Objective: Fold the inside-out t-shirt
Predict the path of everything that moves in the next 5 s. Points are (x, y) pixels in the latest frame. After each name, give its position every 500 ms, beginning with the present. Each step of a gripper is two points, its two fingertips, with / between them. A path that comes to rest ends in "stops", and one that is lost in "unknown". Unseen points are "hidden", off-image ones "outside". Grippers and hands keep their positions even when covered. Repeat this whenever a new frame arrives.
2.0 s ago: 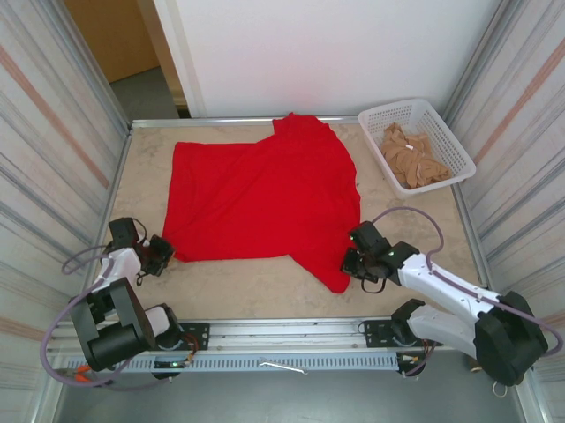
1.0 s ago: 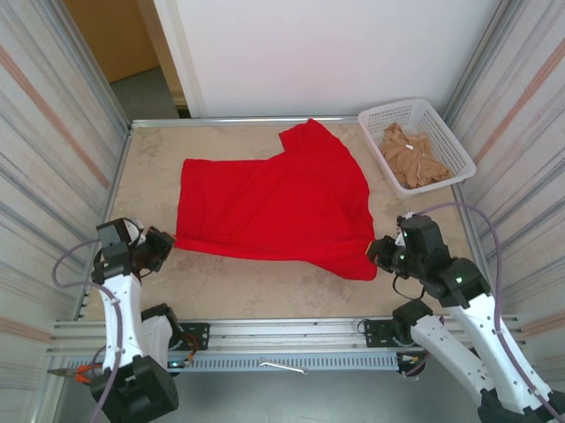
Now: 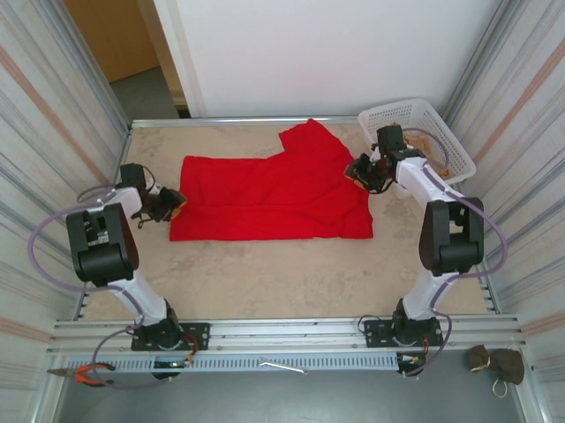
robot's left gripper: (180, 209)/(185, 203) (177, 197)/(189, 185) (191, 217)/(203, 205) (193, 220)/(204, 207) (194, 220)/(206, 207) (193, 213)/(204, 200) (193, 213)/(204, 200) (177, 212)/(190, 196) (180, 247)/(193, 229) (182, 250)/(191, 236) (181, 225)/(181, 225)
robot's right gripper: (348, 175)/(355, 181) (327, 204)/(340, 209) (321, 216)/(333, 221) (319, 201)/(320, 201) (304, 179)/(318, 185) (336, 181)/(349, 187) (339, 175)/(340, 176) (346, 180)/(361, 188) (355, 223)/(373, 233) (360, 228)/(369, 233) (374, 229)/(374, 229)

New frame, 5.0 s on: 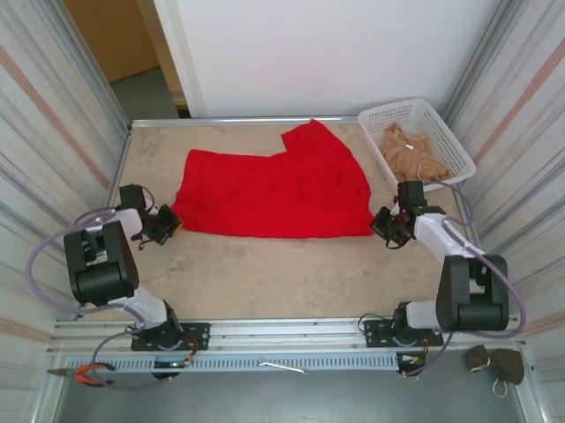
red t-shirt: (281, 189) (281, 217) (282, 223) stops
robot's left gripper: (181, 225)/(181, 225) (178, 250)/(178, 250) (162, 244)/(170, 225) (176, 184)/(192, 172) (181, 183)/(199, 174) (181, 182)/(198, 173) (176, 181)/(193, 172) (175, 179)/(193, 171) (184, 180)/(200, 176) (195, 179)/(196, 179) (183, 164)/(183, 164)
robot's right gripper: (374, 230)/(374, 230) (377, 260)/(377, 260) (379, 240)/(391, 252) (345, 152)/(361, 160) (320, 139)/(337, 142) (317, 147)/(335, 148) (313, 143)/(328, 144) (315, 147)/(315, 147) (323, 141)/(323, 141) (322, 137)/(322, 137) (329, 124)/(330, 124)

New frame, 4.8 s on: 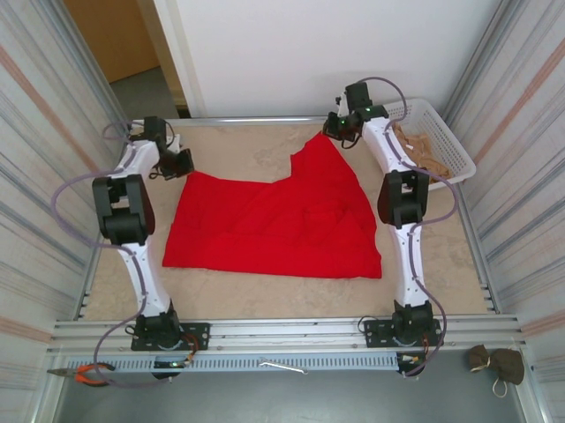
red t-shirt: (282, 221) (279, 221) (275, 228) (271, 234) stops
robot's left gripper: (192, 171)/(192, 171) (180, 175)/(180, 175) (169, 185)/(169, 185) (169, 209)/(169, 208) (162, 208)/(168, 197) (190, 193)/(198, 183) (190, 203)/(199, 194) (190, 204)/(199, 195) (188, 197)/(197, 188) (186, 204)/(196, 194) (186, 213)/(197, 204)
robot's right gripper: (325, 132)/(325, 132) (336, 140)/(336, 140) (354, 174)/(354, 174) (363, 219)/(363, 219) (356, 234)/(371, 240) (324, 214)/(339, 216) (327, 220)/(327, 220) (315, 233)/(315, 233) (322, 242)/(334, 243) (318, 246)/(325, 248) (338, 227)/(357, 237)

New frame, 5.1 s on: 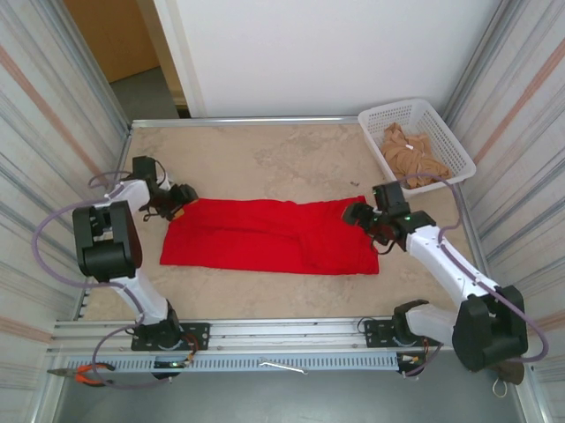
red t-shirt: (271, 236) (271, 236) (281, 235) (291, 233) (297, 233) (276, 232) (257, 231) (249, 231) stops
robot's left gripper: (184, 210)/(197, 200) (175, 213)/(187, 201) (177, 213)/(188, 200) (177, 218)/(189, 205) (200, 209)/(213, 199) (208, 214)/(222, 204) (211, 212)/(224, 203) (209, 209)/(222, 199) (182, 179)/(194, 167) (232, 210)/(250, 211) (238, 214)/(253, 216)
robot's right gripper: (348, 217)/(370, 230) (359, 219)/(381, 233) (339, 229)/(358, 237) (366, 229)/(366, 230) (371, 221)/(371, 221) (319, 207)/(319, 207) (250, 210)/(250, 210) (208, 208)/(226, 212) (258, 193)/(275, 199) (298, 203)/(313, 211) (295, 207)/(307, 214)

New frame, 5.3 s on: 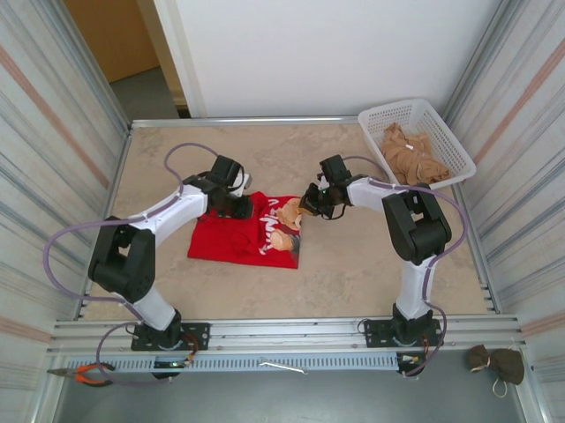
red t-shirt: (248, 230) (250, 230) (250, 230) (250, 230) (250, 230) (251, 230) (251, 230) (250, 228) (249, 225) (260, 226) (286, 225)
robot's left gripper: (246, 213)/(250, 213) (226, 220)/(228, 220) (245, 210)/(264, 214) (241, 217)/(242, 217) (187, 259)/(201, 250) (232, 206)/(252, 202) (245, 207)/(262, 208) (240, 201)/(240, 201) (211, 181)/(223, 178) (218, 220)/(236, 212) (244, 207)/(259, 199)
robot's right gripper: (300, 208)/(301, 208) (306, 211)/(306, 211) (306, 211)/(306, 211) (305, 211)/(305, 211) (308, 211)/(308, 211) (308, 211)/(308, 211) (308, 211)/(308, 212) (308, 212)/(308, 212) (308, 213)/(308, 213) (313, 217)/(313, 217) (332, 253)/(332, 253)

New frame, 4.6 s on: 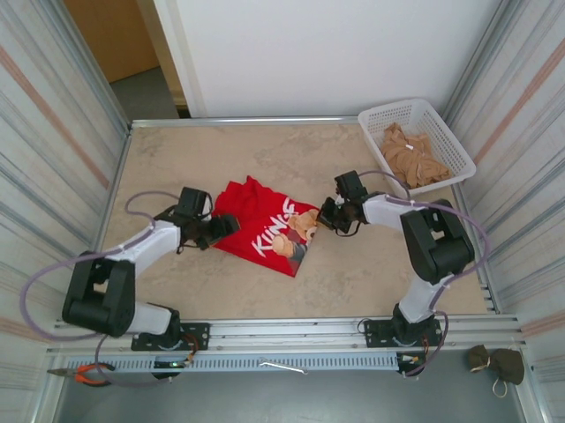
red t-shirt: (265, 226) (291, 225) (291, 225) (291, 225) (291, 225) (292, 224) (292, 221) stops
robot's left gripper: (219, 238)/(237, 228) (252, 197)/(267, 190) (238, 169)/(256, 166) (248, 187)/(265, 189) (243, 185)/(260, 186) (241, 197)/(256, 197) (239, 198)/(253, 198) (244, 176)/(262, 177) (262, 180)/(276, 185) (263, 180)/(263, 180) (256, 172)/(256, 172)
robot's right gripper: (319, 221)/(319, 221) (324, 262)/(333, 266) (333, 192)/(344, 197) (303, 194)/(315, 192) (301, 195)/(311, 192) (305, 186)/(305, 186) (304, 168)/(307, 168) (299, 167)/(313, 168) (304, 176)/(315, 176) stops

